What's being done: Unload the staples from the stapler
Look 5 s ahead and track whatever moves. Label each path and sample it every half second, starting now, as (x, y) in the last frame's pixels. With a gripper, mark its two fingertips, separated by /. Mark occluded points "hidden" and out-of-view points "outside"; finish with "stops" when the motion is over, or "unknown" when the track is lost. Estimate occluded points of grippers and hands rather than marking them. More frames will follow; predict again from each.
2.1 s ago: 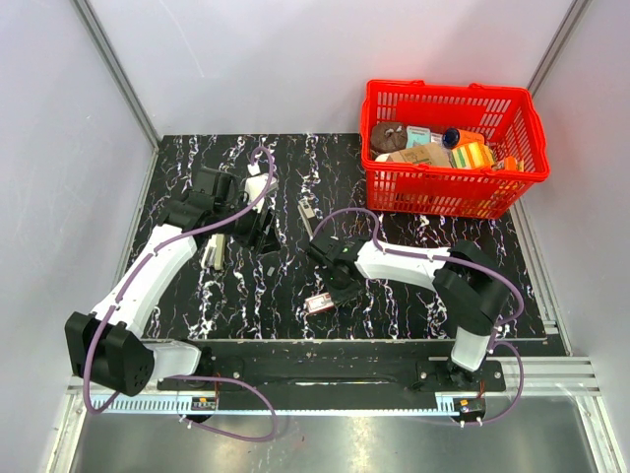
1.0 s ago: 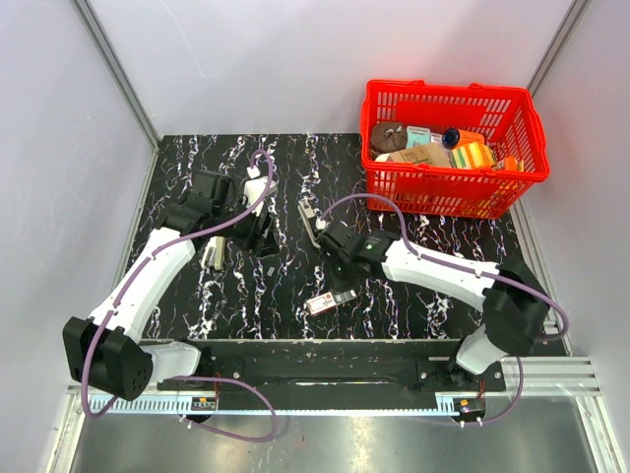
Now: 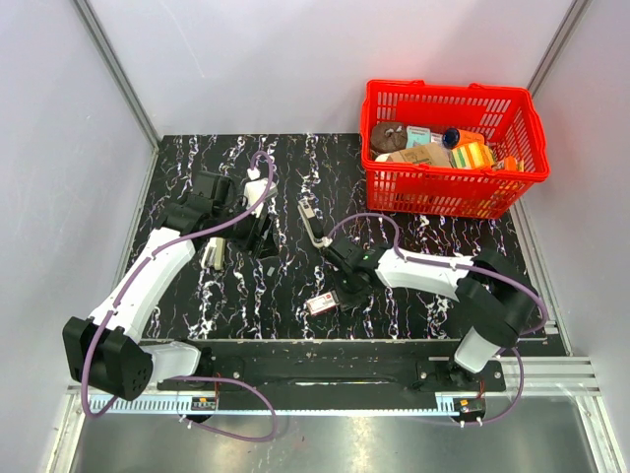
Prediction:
left gripper: (279, 255)/(259, 259) (279, 255)/(259, 259) (279, 255)/(259, 259) (279, 255)/(259, 259) (279, 256)/(259, 260) (278, 257)/(258, 261) (276, 260)/(259, 264) (275, 265)/(262, 268) stops
right gripper: (338, 303)/(343, 310) (337, 299)/(342, 306) (337, 296)/(342, 301) (337, 294)/(342, 299) (337, 296)/(342, 301) (338, 292)/(343, 296) (335, 281)/(341, 287) (333, 277)/(341, 284) (336, 277)/(344, 284) (339, 278)/(347, 285) (341, 277)/(348, 284)

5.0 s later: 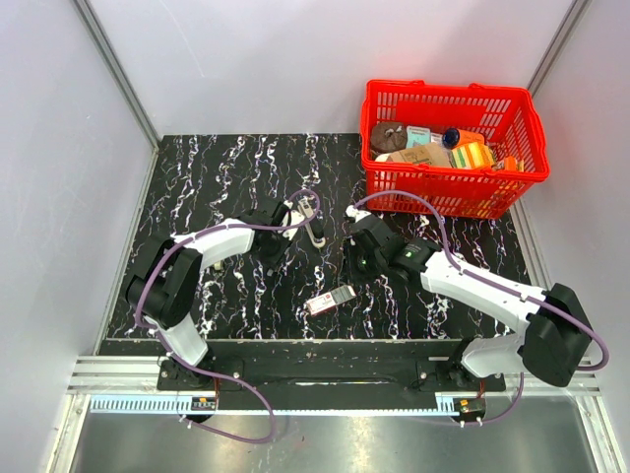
small grey staple strip: (271, 271) (270, 271) (270, 271) hidden hidden (327, 222) (324, 218) (323, 216) (325, 219) (336, 244) (346, 290)
left gripper: (275, 269)/(266, 269) (273, 269)/(266, 269) (272, 270)/(267, 270) (289, 244)/(284, 244) (318, 221)/(314, 223) (330, 217)/(328, 220) (327, 212)/(325, 216) (326, 211)/(324, 215) (322, 208)/(319, 212) (308, 211)/(304, 216) (292, 230)/(285, 234)
right gripper: (342, 277)/(348, 284) (342, 277)/(349, 284) (342, 278)/(349, 285) (337, 266)/(347, 274) (330, 243)/(339, 251) (327, 227)/(333, 234) (324, 222)/(329, 229) (319, 218)/(323, 224) (321, 222)/(324, 227) (334, 246)/(336, 251) (345, 286)/(349, 290)

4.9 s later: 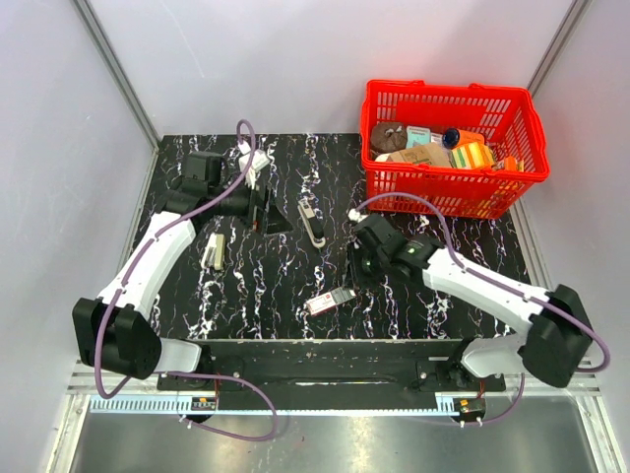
left gripper: (293, 228)/(286, 232) (290, 239)/(280, 243) (289, 245)/(275, 248) (289, 246)/(273, 249) stops
right gripper: (345, 284)/(349, 288) (345, 292)/(349, 297) (344, 295)/(348, 300) (342, 294)/(346, 299) (341, 294)/(345, 299) (340, 294)/(344, 299) (339, 292)/(344, 296) (341, 287)/(346, 290) (343, 291)/(348, 295) stops

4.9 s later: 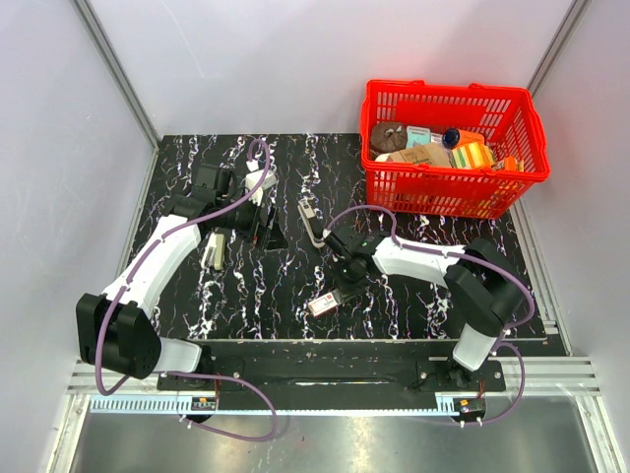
left gripper: (289, 247)/(270, 250) (289, 247)/(270, 250) (289, 248)/(269, 250) (288, 249)/(269, 251) (294, 261)/(274, 261) (317, 269)/(299, 265) (330, 270)/(317, 267) (335, 273)/(322, 270) (337, 275)/(324, 273) stops
right gripper: (340, 294)/(345, 298) (341, 291)/(345, 295) (343, 289)/(347, 293) (344, 288)/(348, 292) (343, 279)/(348, 283) (351, 294)/(353, 302) (351, 296)/(349, 305) (355, 300)/(353, 310) (352, 295)/(348, 305) (352, 291)/(348, 300) (351, 290)/(348, 299)

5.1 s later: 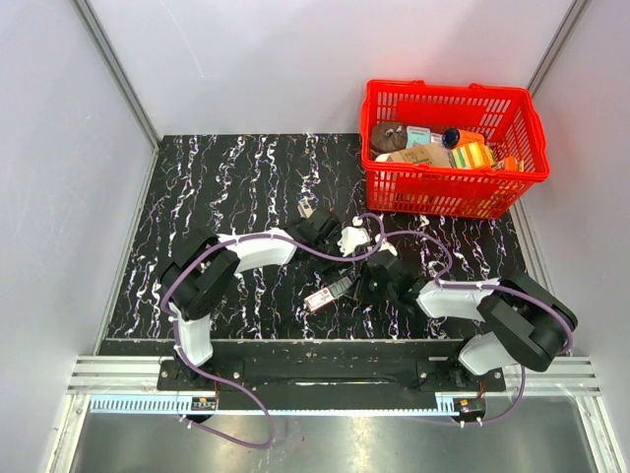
left gripper: (338, 276)/(324, 278) (338, 278)/(321, 281) (335, 279)/(318, 282) (319, 269)/(304, 273) (313, 277)/(297, 283) (314, 290)/(295, 298) (315, 302)/(294, 310) (318, 301)/(298, 309) stops
right gripper: (351, 290)/(348, 299) (355, 290)/(354, 299) (355, 288)/(353, 297) (355, 277)/(356, 287) (356, 274)/(360, 284) (358, 276)/(362, 285) (359, 277)/(363, 287) (356, 278)/(359, 287) (354, 279)/(357, 288) (351, 281)/(353, 289) (348, 282)/(350, 290)

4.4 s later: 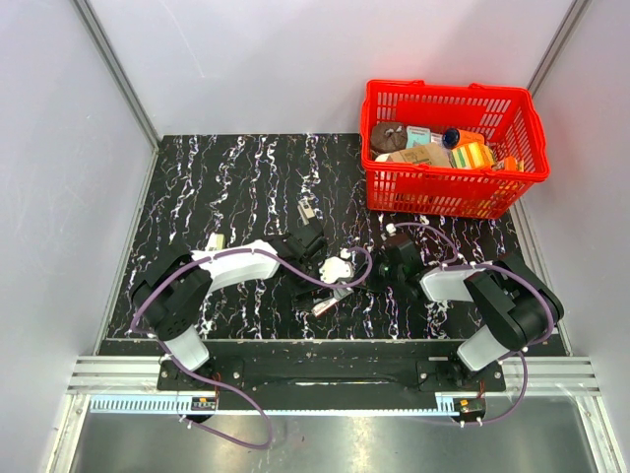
left gripper: (318, 301)/(298, 309) (319, 300)/(299, 308) (320, 299)/(300, 307) (321, 299)/(300, 306) (321, 299)/(300, 306) (321, 299)/(300, 306) (321, 299)/(300, 306) (321, 299)/(300, 306) (321, 299)/(300, 305) (315, 300)/(296, 307) (291, 238)/(270, 248)
right gripper: (351, 281)/(353, 289) (349, 282)/(351, 290) (346, 284)/(348, 291) (344, 285)/(345, 293) (343, 285)/(345, 293) (343, 286)/(345, 294) (341, 288)/(343, 295) (339, 290)/(341, 296) (338, 292)/(340, 298) (343, 287)/(343, 295) (345, 270)/(352, 279)

